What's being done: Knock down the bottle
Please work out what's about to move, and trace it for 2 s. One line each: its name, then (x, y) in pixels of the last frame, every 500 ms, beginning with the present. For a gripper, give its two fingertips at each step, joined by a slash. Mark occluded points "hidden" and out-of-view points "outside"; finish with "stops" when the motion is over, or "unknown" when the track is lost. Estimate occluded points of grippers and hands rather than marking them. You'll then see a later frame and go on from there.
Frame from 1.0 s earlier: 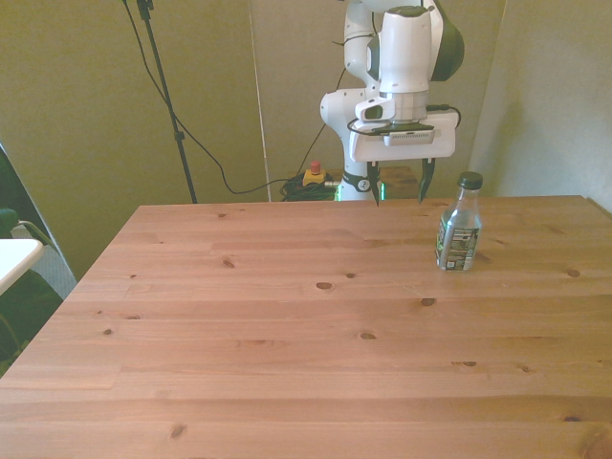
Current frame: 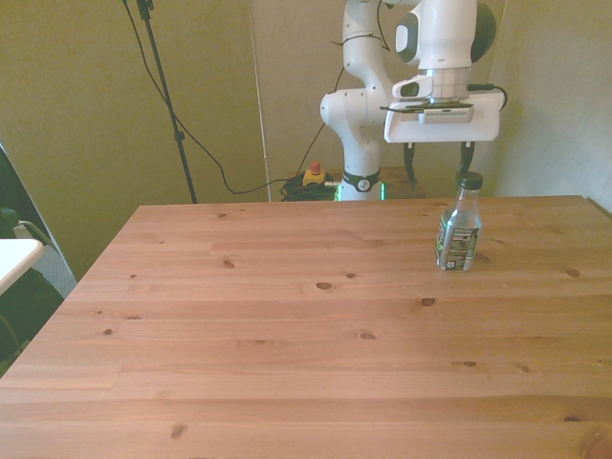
clear plastic bottle with green cap: (460, 228) (460, 228) (460, 228) (463, 235) (469, 294)
robot gripper: (414, 190)/(459, 189) (445, 189)/(469, 189) (467, 188)/(470, 188) (467, 206)/(470, 206) (475, 236)/(479, 236)

